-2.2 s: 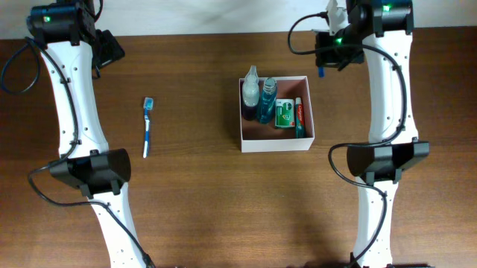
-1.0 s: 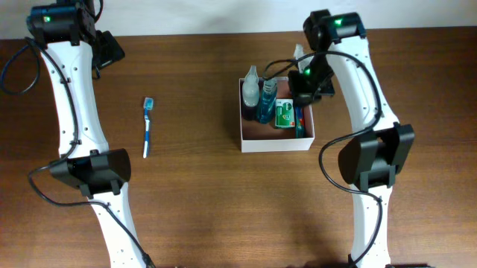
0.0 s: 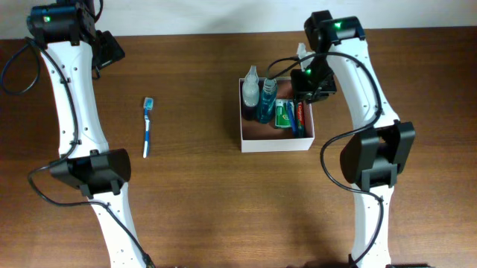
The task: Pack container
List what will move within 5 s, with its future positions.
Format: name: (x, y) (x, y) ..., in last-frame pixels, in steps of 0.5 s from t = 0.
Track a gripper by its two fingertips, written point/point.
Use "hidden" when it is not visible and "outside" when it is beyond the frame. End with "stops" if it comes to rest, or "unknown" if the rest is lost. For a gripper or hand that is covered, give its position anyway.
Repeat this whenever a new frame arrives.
robot's left gripper: (75, 78)/(111, 59) (75, 78)/(111, 59) (82, 78)/(117, 59) (91, 77)/(126, 59) (96, 74)/(133, 62) (115, 97)/(151, 90) (123, 112)/(157, 106) (129, 131)/(161, 126) (129, 127)/(162, 125) (132, 129)/(163, 128) (134, 127)/(164, 126)
robot's right gripper: (296, 103)/(306, 103) (341, 72)/(366, 77) (410, 80)/(445, 96) (427, 91)/(460, 110) (423, 95)/(456, 114) stops

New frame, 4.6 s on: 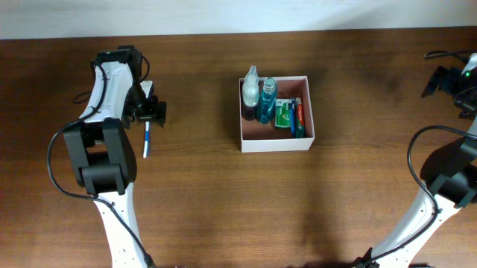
blue and white toothbrush: (148, 127) (148, 127) (148, 127) (148, 127) (148, 127) (148, 127) (148, 127) (147, 121) (143, 108) (154, 55) (217, 37)
robot's left gripper: (132, 128)/(163, 127) (134, 128)/(164, 126) (136, 129)/(164, 127) (139, 129)/(161, 128) (141, 130)/(161, 129) (144, 132)/(157, 132) (147, 134)/(153, 134) (149, 133)/(149, 133) (145, 120)/(146, 120) (149, 54)/(150, 54) (219, 31)/(219, 31)

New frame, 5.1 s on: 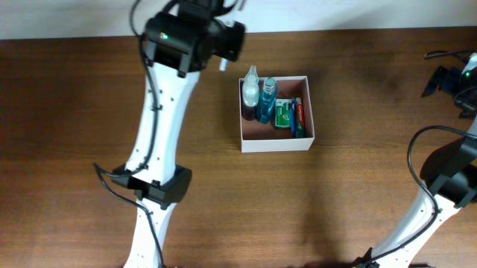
blue and white toothbrush: (232, 36) (259, 58) (282, 76) (290, 99) (287, 106) (285, 113) (274, 118) stops
robot's left gripper: (234, 35)/(234, 35) (284, 53)/(285, 54) (289, 77)/(289, 78) (294, 99)/(295, 100) (290, 108)/(292, 110) (286, 111)/(289, 113) (284, 113)/(289, 117) (278, 74)/(310, 97) (258, 67)/(292, 89) (245, 51)/(279, 78) (190, 37)/(230, 63)

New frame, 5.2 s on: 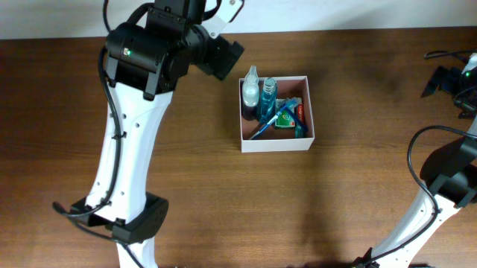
robot's left gripper: (195, 18)/(234, 49) (174, 30)/(210, 57) (145, 72)/(186, 92) (131, 127)/(174, 137) (112, 154)/(155, 154) (112, 161)/(153, 160) (118, 169)/(157, 165) (123, 172)/(161, 169) stops

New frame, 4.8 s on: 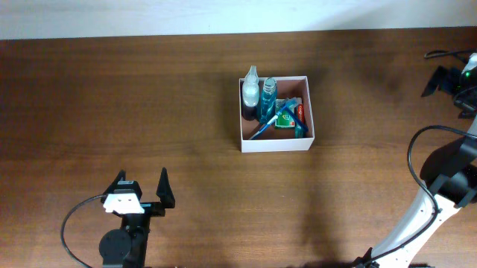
robot's right gripper: (423, 95)/(456, 114) (424, 89)/(459, 108) (408, 67)/(459, 78) (405, 119)/(461, 128) (428, 117)/outside (371, 156)/(427, 142) (349, 163)/(399, 148) (352, 156)/(400, 148) (349, 156)/(395, 148) (340, 158)/(385, 149) (334, 160)/(377, 150)

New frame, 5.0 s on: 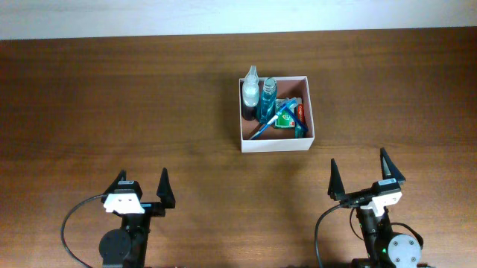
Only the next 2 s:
robot's right gripper: (334, 160)/(377, 150) (327, 167)/(366, 158) stops

